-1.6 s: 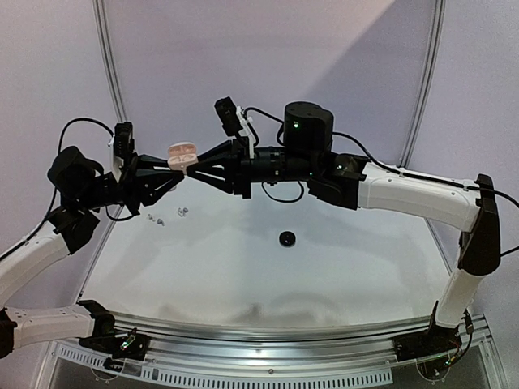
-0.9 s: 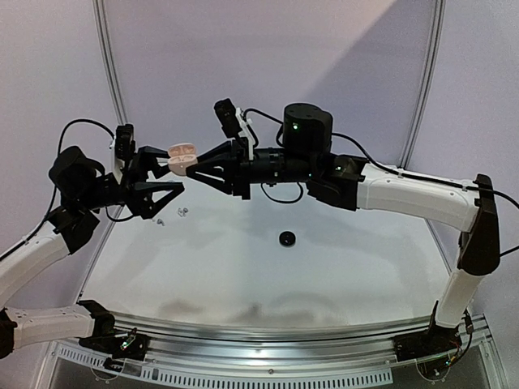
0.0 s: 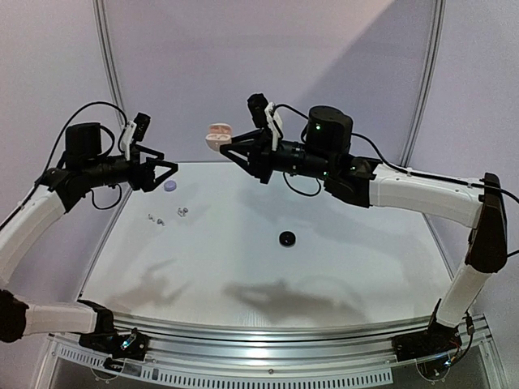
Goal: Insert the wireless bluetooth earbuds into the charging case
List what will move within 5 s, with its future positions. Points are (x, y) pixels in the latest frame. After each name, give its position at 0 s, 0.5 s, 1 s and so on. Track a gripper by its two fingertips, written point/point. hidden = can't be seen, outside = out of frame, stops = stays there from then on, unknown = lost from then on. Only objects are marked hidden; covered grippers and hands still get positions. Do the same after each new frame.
pink charging case: (219, 137) (220, 140) (221, 143) (222, 146) (222, 146) (222, 146) (222, 146) (222, 146) (221, 143) (215, 136) (196, 124)
pink earbud: (151, 217) (151, 217) (151, 217) (151, 217) (151, 217) (150, 218) (150, 218) (149, 219) (144, 183) (138, 129) (140, 99)
robot's left gripper: (162, 156)/(176, 167) (126, 185)/(144, 179) (135, 209)/(153, 203) (142, 214)/(153, 211) (146, 216)/(153, 214) (147, 216)/(152, 215) (148, 216)/(151, 215) (149, 215)/(151, 215) (148, 194)/(150, 194) (137, 113)/(140, 113) (141, 92)/(143, 92)
robot's right gripper: (222, 149)/(226, 144) (226, 144)/(229, 140) (225, 153)/(228, 148) (225, 156)/(229, 152) (225, 156)/(229, 152) (225, 156)/(229, 152) (226, 156)/(229, 152) (226, 156)/(229, 152) (226, 157)/(229, 152) (222, 148)/(225, 144) (193, 136)/(197, 131)

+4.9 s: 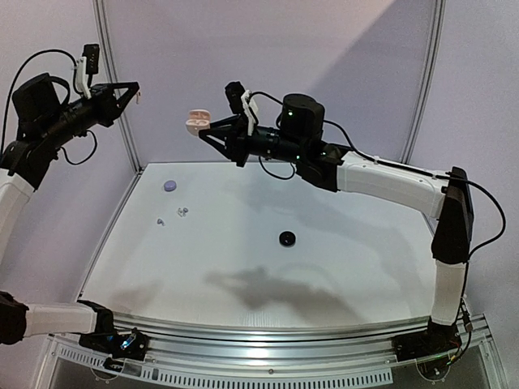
pink charging case: (199, 123) (185, 126) (171, 130) (171, 126) (171, 126) (170, 126) (172, 124) (173, 122) (186, 121) (220, 123) (237, 122)
pink earbud: (138, 96) (151, 108) (164, 120) (163, 117) (165, 122) (166, 122) (167, 121) (169, 120) (182, 120) (215, 121) (232, 119)
robot's left gripper: (135, 85)/(137, 86) (158, 105)/(159, 107) (159, 105)/(160, 107) (156, 102)/(157, 104) (160, 108)/(161, 110) (161, 107)/(162, 109) (160, 110)/(162, 111) (159, 109)/(164, 114) (156, 105)/(164, 118) (154, 115)/(171, 120) (174, 189)/(188, 188)
robot's right gripper: (200, 135)/(204, 131) (178, 146)/(181, 140) (173, 144)/(177, 138) (173, 141)/(177, 135) (173, 140)/(177, 134) (172, 141)/(176, 134) (172, 139)/(176, 133) (172, 135)/(176, 129) (181, 135)/(185, 130) (223, 134)/(227, 130) (238, 131)/(242, 128)

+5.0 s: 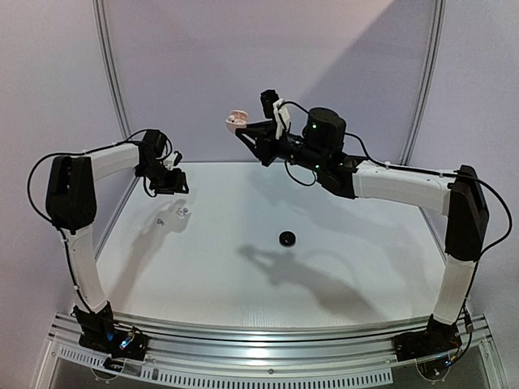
pink charging case: (237, 122) (237, 123) (237, 125) (237, 126) (236, 126) (236, 126) (236, 127) (242, 134) (254, 132) (240, 127) (226, 122)
pink earbud: (232, 120) (232, 121) (232, 122) (232, 123) (231, 123) (231, 123) (232, 124) (237, 131) (249, 130) (235, 124) (220, 119)
pink earbud: (180, 212) (180, 212) (180, 212) (180, 212) (180, 212) (180, 212) (180, 219) (204, 230) (224, 254) stops
robot's left gripper: (174, 191)/(188, 191) (175, 198)/(185, 197) (175, 202)/(182, 202) (176, 209)/(181, 209) (176, 209)/(181, 209) (177, 210)/(180, 210) (174, 211)/(177, 212) (205, 224)/(208, 226) (228, 250)/(231, 252) (225, 247)/(240, 257) (208, 197)/(218, 209)
robot's right gripper: (238, 132)/(242, 129) (238, 134)/(242, 131) (238, 135)/(242, 132) (238, 135)/(242, 132) (238, 136)/(242, 132) (237, 136)/(242, 133) (237, 136)/(242, 133) (243, 146)/(247, 143) (257, 145)/(261, 142) (256, 151)/(261, 148) (253, 141)/(258, 137)

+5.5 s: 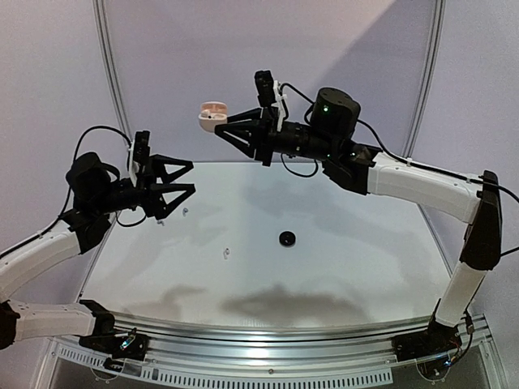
pink charging case: (213, 118) (185, 136) (180, 142) (179, 145) (178, 145) (178, 142) (178, 142) (178, 143) (178, 143) (168, 138) (160, 146)
pink earbud: (207, 114) (179, 134) (174, 141) (172, 145) (171, 145) (171, 141) (171, 142) (171, 143) (171, 142) (162, 139) (156, 148)
robot's left gripper: (191, 164)/(193, 188) (176, 147)/(175, 161) (180, 150)/(179, 157) (180, 152)/(179, 157) (180, 151)/(179, 158) (181, 153)/(180, 161) (180, 152)/(179, 160) (180, 151)/(179, 158) (180, 151)/(179, 157) (172, 143)/(173, 148) (162, 154)/(166, 159)
robot's right gripper: (216, 131)/(218, 126) (190, 150)/(191, 144) (184, 157)/(185, 150) (183, 160)/(184, 154) (183, 160)/(184, 154) (183, 157)/(184, 150) (183, 157)/(184, 151) (183, 159)/(184, 152) (183, 159)/(184, 152) (188, 153)/(195, 142) (215, 166)/(229, 165)

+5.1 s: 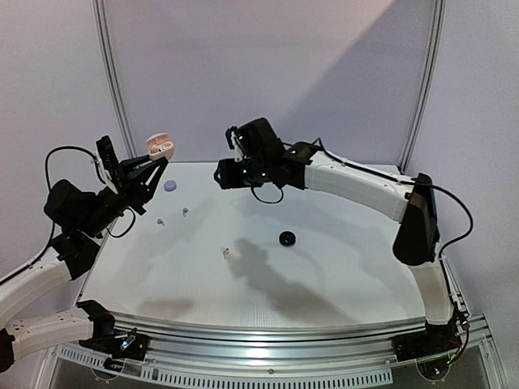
pink earbud: (226, 253) hidden hidden hidden (226, 253) (226, 253) (226, 253) (227, 253) hidden hidden (173, 117)
robot's right gripper: (215, 178)/(230, 177) (215, 247)/(231, 242) (219, 249)/(231, 243) (229, 251)/(238, 244) (237, 254)/(248, 244) (236, 255)/(246, 247) (234, 253)/(242, 247) (238, 255)/(241, 252) (238, 254)/(241, 251) (206, 143)/(210, 141) (167, 110)/(170, 107)

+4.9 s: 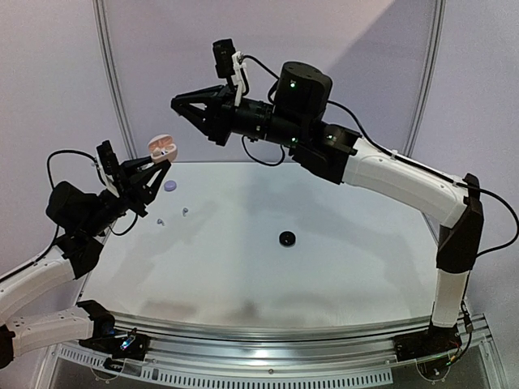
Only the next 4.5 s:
pink charging case: (162, 150) (161, 144) (161, 144) (160, 144) (160, 143) (160, 144) (161, 144) (160, 145) (159, 144) (155, 140)
pink earbud: (158, 152) (156, 146) (156, 146) (155, 146) (154, 145) (154, 145) (156, 146) (156, 148) (154, 147) (150, 144)
pink earbud: (177, 112) (161, 136) (161, 138) (161, 142) (161, 144) (162, 144) (163, 145) (164, 146) (163, 145) (161, 141)
robot's left gripper: (163, 155)/(167, 161) (162, 148)/(165, 154) (163, 149)/(166, 156) (162, 148)/(165, 155) (161, 148)/(165, 154) (161, 148)/(165, 155) (162, 149)/(166, 156) (162, 150)/(166, 157) (161, 149)/(165, 156) (157, 146)/(161, 153)
robot's right gripper: (172, 104)/(175, 102) (157, 126)/(159, 123) (156, 128)/(159, 125) (157, 133)/(159, 130) (157, 136)/(159, 133) (158, 138)/(159, 135) (161, 137)/(163, 135) (162, 137)/(164, 134) (161, 136)/(163, 133) (160, 128)/(162, 125)

